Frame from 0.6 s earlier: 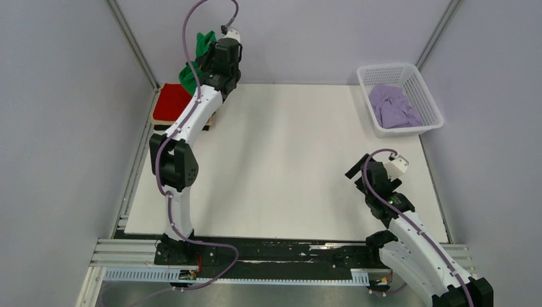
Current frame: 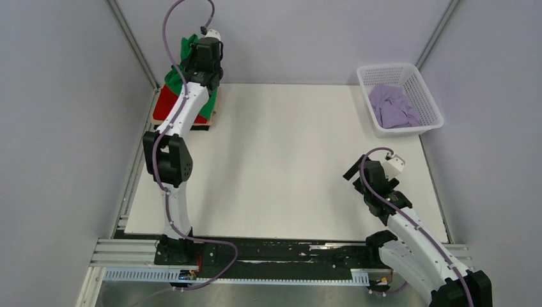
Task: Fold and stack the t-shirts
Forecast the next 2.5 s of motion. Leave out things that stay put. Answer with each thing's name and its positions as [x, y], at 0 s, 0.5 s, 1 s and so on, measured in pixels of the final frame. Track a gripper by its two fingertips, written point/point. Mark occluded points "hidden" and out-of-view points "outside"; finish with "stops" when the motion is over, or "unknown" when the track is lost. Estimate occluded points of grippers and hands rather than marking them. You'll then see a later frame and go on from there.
green t-shirt: [191, 79] [187, 92] [183, 94] stops
robot's left gripper: [184, 64]/[184, 64] [176, 78]/[176, 78] [158, 78]/[179, 79] [173, 89]/[195, 86] [200, 131]/[222, 124] [215, 166]/[237, 163]

